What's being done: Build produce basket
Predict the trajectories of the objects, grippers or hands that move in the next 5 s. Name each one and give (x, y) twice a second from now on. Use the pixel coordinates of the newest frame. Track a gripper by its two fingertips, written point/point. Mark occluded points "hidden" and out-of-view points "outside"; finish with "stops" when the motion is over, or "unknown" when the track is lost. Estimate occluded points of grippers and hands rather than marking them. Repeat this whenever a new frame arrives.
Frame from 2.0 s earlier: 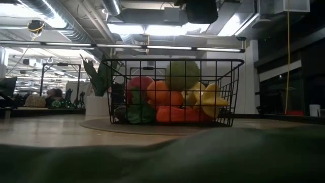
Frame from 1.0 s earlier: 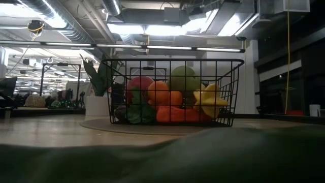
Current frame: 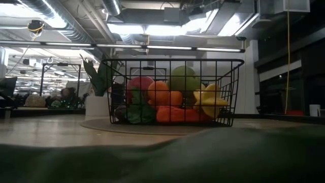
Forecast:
dark green leaf: (178, 159) (178, 159) (178, 159) (157, 108) (137, 57) hidden hidden hidden hidden hidden (174, 11)
robot's right gripper: outside outside outside outside (257, 140)/(257, 140) (217, 22)/(218, 22) (230, 3)/(230, 3) outside outside outside outside

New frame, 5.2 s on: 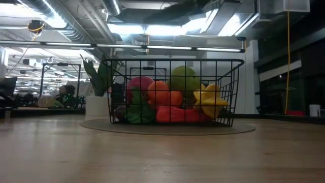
dark green leaf: (174, 11) (167, 24) hidden hidden hidden hidden hidden hidden hidden hidden hidden
robot's right gripper: (201, 7)/(201, 7) (196, 18)/(196, 18) (193, 19)/(194, 21) (201, 18)/(201, 20) (218, 5)/(216, 7) (259, 24)/(255, 25) outside/(273, 5) outside/(276, 4) (265, 36)/(262, 42) (256, 49)/(256, 54) (263, 31)/(259, 36)

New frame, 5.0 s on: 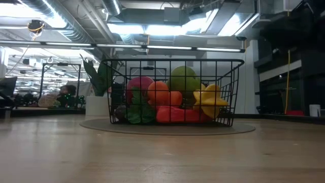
robot's left gripper: outside outside outside (110, 11)/(102, 2) (106, 34)/(103, 26) (84, 27)/(78, 18) (76, 20)/(67, 11) (82, 34)/(76, 27) (83, 49)/(77, 44) (86, 52)/(81, 47) (86, 52)/(81, 47)
robot's right gripper: (263, 31)/(259, 36) (253, 50)/(250, 54) (251, 64)/(248, 67) stops

